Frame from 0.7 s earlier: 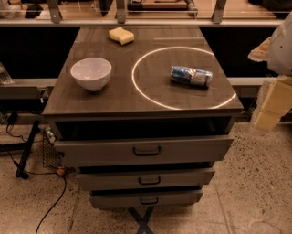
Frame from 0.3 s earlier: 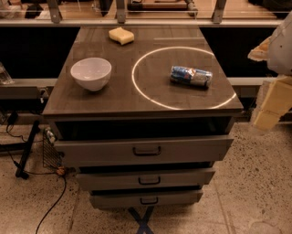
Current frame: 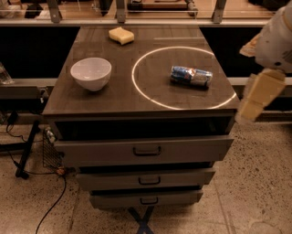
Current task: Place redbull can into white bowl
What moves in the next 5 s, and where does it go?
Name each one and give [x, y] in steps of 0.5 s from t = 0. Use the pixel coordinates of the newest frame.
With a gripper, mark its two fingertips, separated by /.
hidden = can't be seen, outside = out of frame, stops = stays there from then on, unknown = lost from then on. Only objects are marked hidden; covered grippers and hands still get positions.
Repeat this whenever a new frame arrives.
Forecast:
blue and silver Red Bull can: [191, 76] [191, 76] [191, 76] [191, 76] [191, 76] [193, 75] [193, 65] [193, 50] [192, 36] [161, 18] [120, 0]
robot gripper: [243, 121]/[241, 52] [205, 97]/[213, 42] [183, 87]/[196, 43] [174, 86]/[188, 51] [176, 89]/[188, 60] [179, 83]/[187, 65] [179, 71]/[186, 56] [177, 55]/[185, 41] [176, 40]/[183, 25] [158, 27]/[167, 14] outside

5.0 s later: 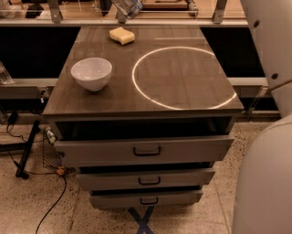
blue and silver Red Bull can: [120, 0] [115, 5] [95, 16] [72, 26] [72, 33] [84, 47] [87, 55] [87, 60] [87, 65] stops
robot gripper: outside [94, 3]/[105, 0] [77, 11]/[88, 6] [54, 22]/[67, 13] [55, 30]/[68, 21] [68, 44]/[79, 34] [71, 52]/[84, 41] [70, 58]/[85, 44] [69, 64]/[86, 47] [69, 65]/[93, 43] outside

